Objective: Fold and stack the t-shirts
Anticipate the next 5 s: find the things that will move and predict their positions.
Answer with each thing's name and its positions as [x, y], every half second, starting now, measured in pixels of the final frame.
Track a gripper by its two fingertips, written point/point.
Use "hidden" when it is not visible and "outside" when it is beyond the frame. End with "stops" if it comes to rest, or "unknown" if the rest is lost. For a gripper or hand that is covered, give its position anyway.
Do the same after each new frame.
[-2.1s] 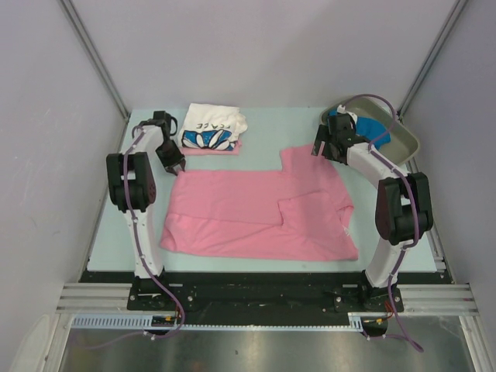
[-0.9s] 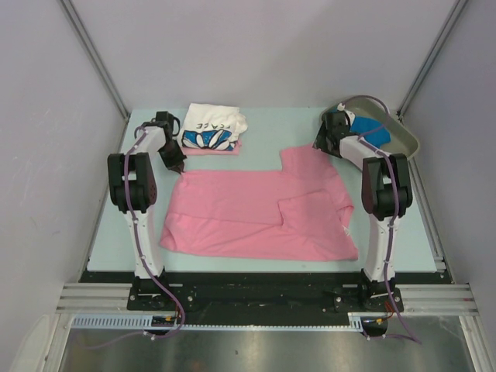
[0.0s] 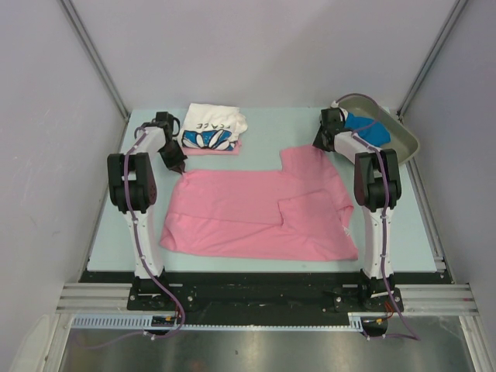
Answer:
pink t-shirt: [267, 210] [267, 210] [268, 208] [267, 210] [264, 219] [260, 229] stops
robot's left gripper: [184, 173]/[184, 173] [183, 174]/[183, 174] [176, 161]/[176, 161] [174, 181]/[174, 181] [168, 194]/[168, 194] [163, 203]/[163, 203] [154, 219]/[177, 204] [166, 213]/[187, 198] [170, 208]/[191, 194] stops
robot's right gripper: [317, 145]/[321, 146] [320, 146]/[320, 146] [331, 133]/[331, 133] [352, 142]/[352, 142] [361, 169]/[361, 169] [343, 206]/[343, 206] [322, 240]/[340, 244] [312, 213]/[341, 219] [302, 208]/[317, 210] [302, 221]/[316, 222] [310, 221]/[310, 221]

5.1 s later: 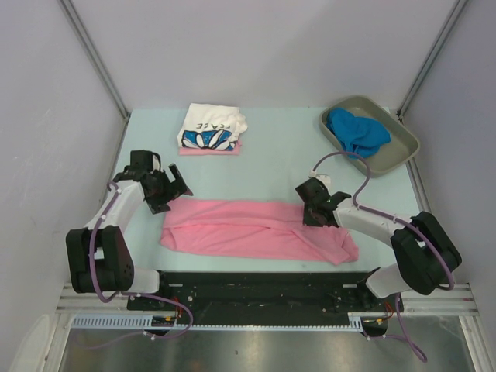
pink t-shirt: [260, 229] [260, 229] [262, 231] [262, 231] [262, 231] [262, 231] [262, 231] [260, 230] [256, 218] [250, 201] [247, 194]
robot's left gripper: [170, 208]/[191, 194] [170, 208]/[190, 195] [170, 211]/[191, 197] [176, 214]/[197, 201] [185, 210]/[207, 201] [185, 210]/[208, 201] [187, 207]/[209, 198] stops
robot's right gripper: [310, 221]/[310, 221] [301, 237]/[301, 237] [280, 258]/[308, 254] [294, 217]/[321, 219] [314, 199]/[338, 210] [319, 201]/[341, 214] [323, 207]/[338, 213] [327, 207]/[327, 207] [316, 179]/[316, 179] [291, 136]/[292, 136] [283, 136]/[306, 138]

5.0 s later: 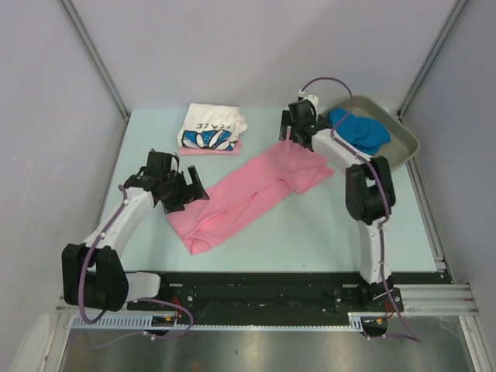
pink t-shirt: [247, 193] [247, 192] [247, 192] [247, 192] [247, 192] [247, 192] [248, 193] [257, 199] [275, 210] [280, 213] [281, 213]
robot's left gripper: [185, 208]/[208, 198] [178, 215]/[203, 205] [168, 205]/[188, 189] [167, 211]/[187, 196] [168, 211]/[187, 195] [169, 211]/[188, 196] [170, 211]/[188, 196] [172, 215]/[190, 200] [193, 226]/[212, 216] [211, 227]/[232, 219] [240, 185]/[262, 179]
robot's right gripper: [286, 135]/[310, 137] [263, 167]/[290, 166] [231, 244]/[254, 244] [212, 244]/[231, 251] [197, 238]/[213, 247] [203, 240]/[212, 244] [209, 244]/[209, 244] [233, 261]/[233, 261] [281, 275]/[281, 275] [286, 272]/[314, 272] [318, 194]/[341, 208]

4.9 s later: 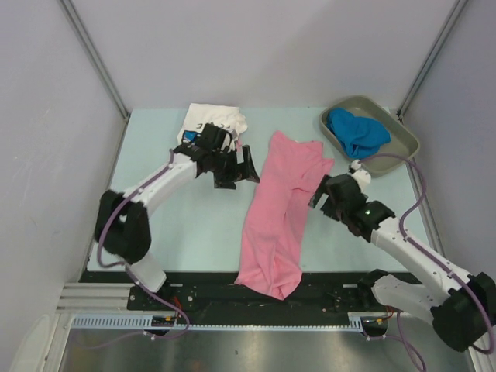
pink t-shirt: [281, 213] [281, 213] [281, 213] [280, 213] [279, 212] [276, 202] [276, 191] [277, 188] stops
robot's left gripper: [237, 188]/[259, 181] [252, 175]/[273, 171] [256, 170]/[276, 167] [268, 169]/[278, 166] [271, 168]/[275, 167] [253, 151]/[257, 149] [254, 139]/[258, 136] [240, 133]/[256, 121] [230, 202]/[251, 195] [226, 250]/[246, 245] [241, 245]/[258, 239]
robot's right gripper: [311, 200]/[336, 212] [314, 184]/[334, 198] [312, 166]/[328, 181] [305, 166]/[312, 172] [302, 168]/[302, 168] [295, 153]/[295, 153] [291, 139]/[291, 139] [293, 124]/[311, 136] [303, 179]/[329, 185] [300, 248]/[323, 253] [296, 254]/[318, 260]

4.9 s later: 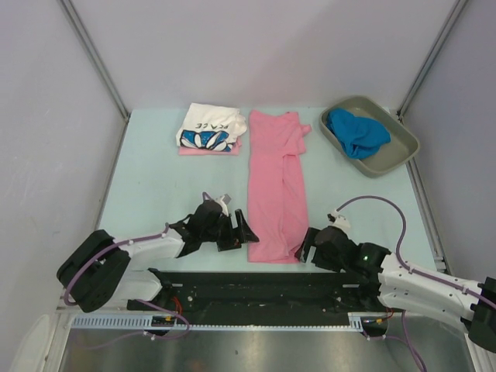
robot's left gripper: [241, 245]/[258, 239] [235, 249]/[253, 243] [236, 249]/[253, 243] [237, 248]/[254, 243] [238, 248]/[255, 243] [240, 248]/[256, 243] [247, 245]/[263, 242] [263, 247]/[279, 244] [263, 250]/[280, 248] stops
robot's right gripper: [296, 255]/[318, 261] [298, 249]/[316, 247] [303, 255]/[320, 251] [296, 257]/[313, 253] [299, 253]/[316, 250] [308, 260]/[317, 258] [308, 261]/[320, 259] [307, 258]/[319, 257] [303, 254]/[316, 253] [303, 252]/[315, 250] [309, 259]/[321, 257]

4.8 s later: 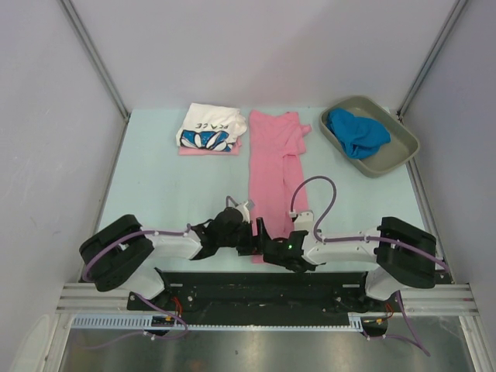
pink t-shirt: [278, 188] [278, 188] [278, 188] [278, 188] [278, 188] [278, 188] [278, 188] [278, 188] [278, 187] [278, 182] [278, 169]
robot's left gripper: [262, 252]/[278, 249] [262, 252]/[277, 249] [247, 257]/[265, 253] [249, 265]/[267, 260] [260, 263]/[271, 259] [250, 264]/[266, 257] [259, 260]/[267, 256] [261, 258]/[261, 258] [255, 257]/[255, 257] [255, 248]/[255, 248] [256, 210]/[256, 210]
robot's right gripper: [309, 254]/[321, 253] [310, 266]/[322, 265] [302, 251]/[319, 253] [302, 257]/[323, 264] [303, 253]/[319, 262] [296, 251]/[311, 260] [297, 252]/[312, 260] [296, 249]/[306, 255] [301, 254]/[302, 254] [305, 245]/[305, 245] [308, 217]/[308, 217]

